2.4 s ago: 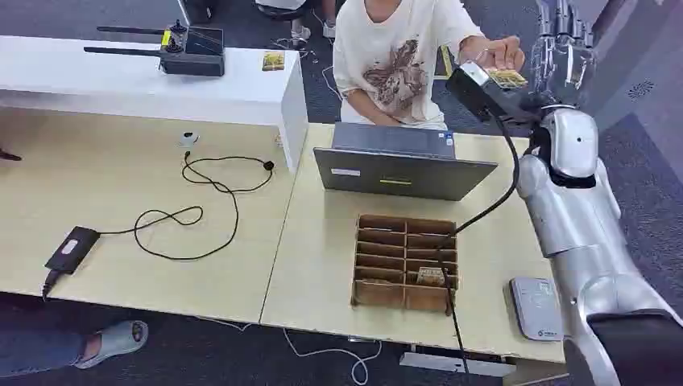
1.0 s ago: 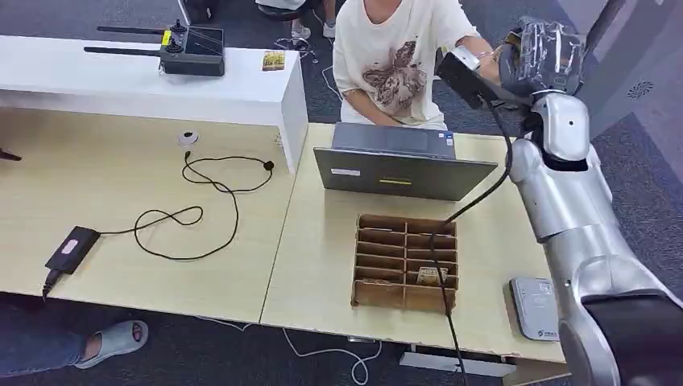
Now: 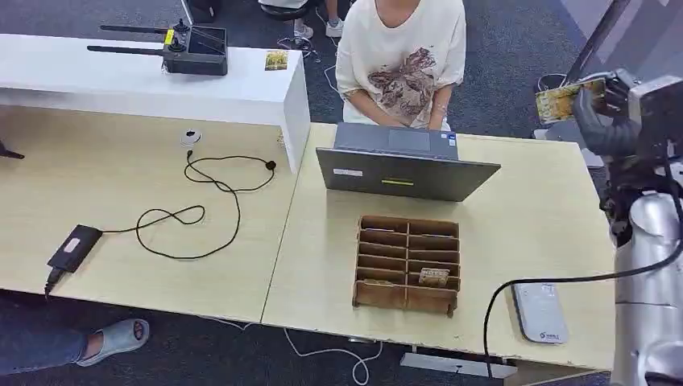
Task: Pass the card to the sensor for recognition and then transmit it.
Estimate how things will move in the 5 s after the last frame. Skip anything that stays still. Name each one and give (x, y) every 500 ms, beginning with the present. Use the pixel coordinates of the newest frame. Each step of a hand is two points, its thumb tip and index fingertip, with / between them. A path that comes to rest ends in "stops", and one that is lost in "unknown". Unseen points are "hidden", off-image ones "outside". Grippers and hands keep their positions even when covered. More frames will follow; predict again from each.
yellow patterned card: (569, 100) (581, 165) (593, 231) (590, 272) (575, 265) (561, 261) (551, 261) (542, 261) (539, 273) (539, 289) (534, 288)
right robot hand: (584, 92)/(590, 79) (595, 156)/(597, 145) (607, 220)/(604, 210) (601, 262)/(597, 252) (584, 257)/(580, 247) (569, 253)/(565, 244) (557, 252)/(554, 244) (550, 254)/(545, 245) (546, 263)/(541, 255) (545, 277)/(541, 270) (540, 278)/(536, 269)

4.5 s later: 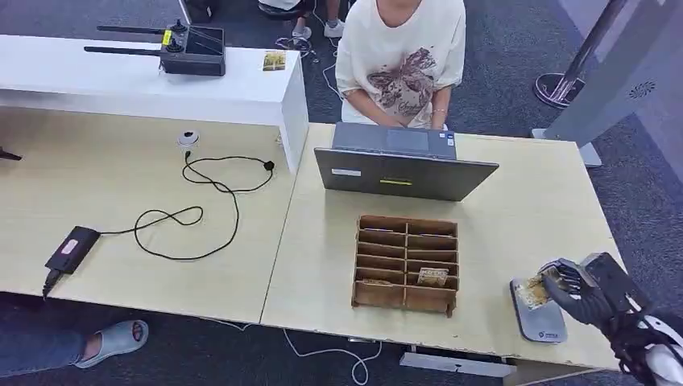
yellow patterned card: (539, 289) (534, 288) (528, 280) (529, 282) (531, 288) (534, 294) (538, 300) (543, 305) (545, 302) (546, 305) (555, 299)
right robot hand: (545, 277)/(541, 270) (540, 278)/(536, 269) (535, 271)/(531, 262) (535, 271)/(531, 263) (538, 277)/(533, 269) (540, 283)/(536, 275) (545, 289)/(541, 280) (551, 293)/(545, 285) (551, 292)/(546, 284) (552, 295)/(547, 286) (564, 289)/(559, 280)

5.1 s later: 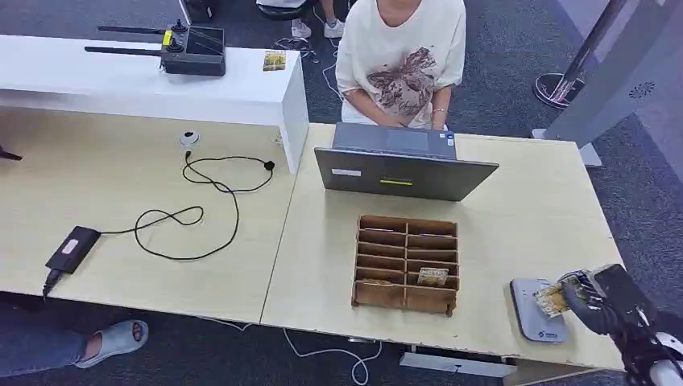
yellow patterned card: (557, 297) (565, 279) (567, 258) (581, 233) (585, 195) (582, 132) (560, 84) (521, 68) (498, 52) (481, 46) hidden
right robot hand: (567, 288)/(562, 278) (573, 271)/(568, 262) (576, 250)/(571, 240) (591, 224)/(584, 214) (593, 186)/(588, 176) (590, 127)/(585, 113) (568, 82)/(567, 66) (529, 67)/(532, 49) (499, 58)/(508, 36) (512, 46)/(544, 12) (563, 65)/(629, 19)
seated person's hand, image right: (430, 133)/(423, 141) (430, 133)/(423, 141) (416, 131)/(410, 139) (411, 129)/(405, 137) (408, 127)/(404, 135) (413, 121)/(410, 130) (486, 68)/(489, 81) (506, 67)/(528, 91) (489, 59)/(511, 87) (472, 52)/(471, 58) (435, 93)/(428, 95)

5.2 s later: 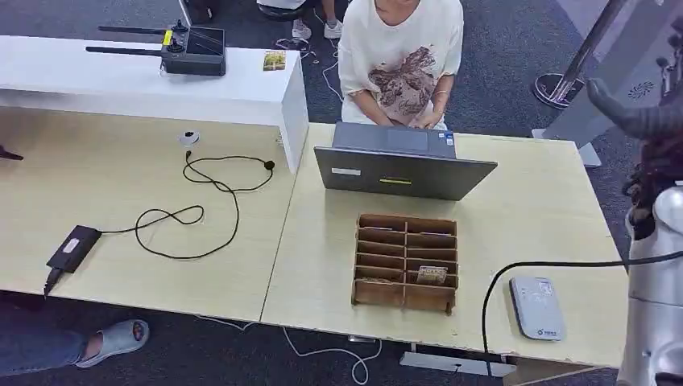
right robot hand: (591, 82)/(672, 30) (575, 163)/(661, 110) (559, 244)/(649, 190) (546, 244)/(597, 211) (533, 223)/(535, 218) (494, 223)/(498, 214) (474, 226)/(477, 217) (468, 228)/(471, 219) (464, 232)/(471, 217) (461, 238)/(472, 213) (451, 244)/(461, 218)

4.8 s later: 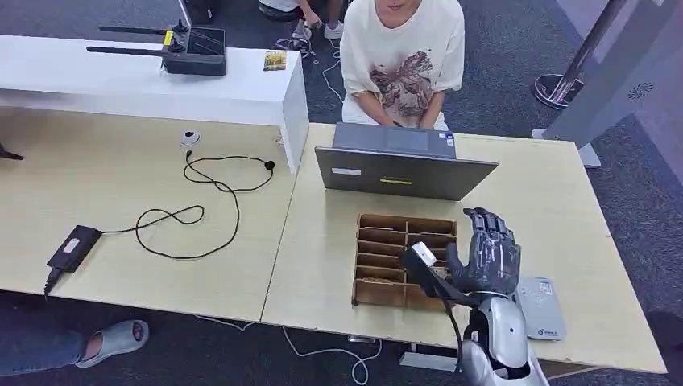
right robot hand: (451, 245)/(465, 211) (450, 243)/(455, 227) (446, 245)/(454, 227) (444, 246)/(451, 227) (439, 246)/(445, 228) (432, 243)/(437, 228) (424, 238)/(428, 227) (420, 239)/(426, 225) (414, 236)/(418, 215) stops

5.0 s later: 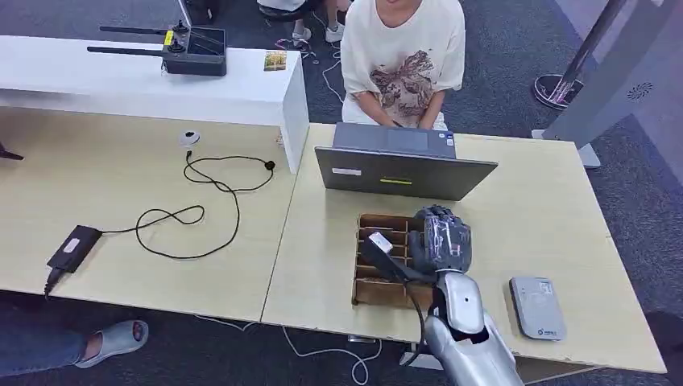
yellow patterned card: hidden (436, 240) (440, 246) (441, 245) (442, 237) (441, 226) (448, 219) (450, 186) (451, 146) (451, 107) (437, 54)
right robot hand: (413, 232)/(417, 221) (425, 244)/(432, 231) (434, 248)/(439, 237) (435, 247)/(440, 237) (433, 238)/(439, 228) (434, 225)/(441, 216) (441, 217)/(447, 208) (443, 185)/(449, 175) (444, 146)/(450, 134) (445, 108)/(451, 94) (434, 58)/(441, 41)

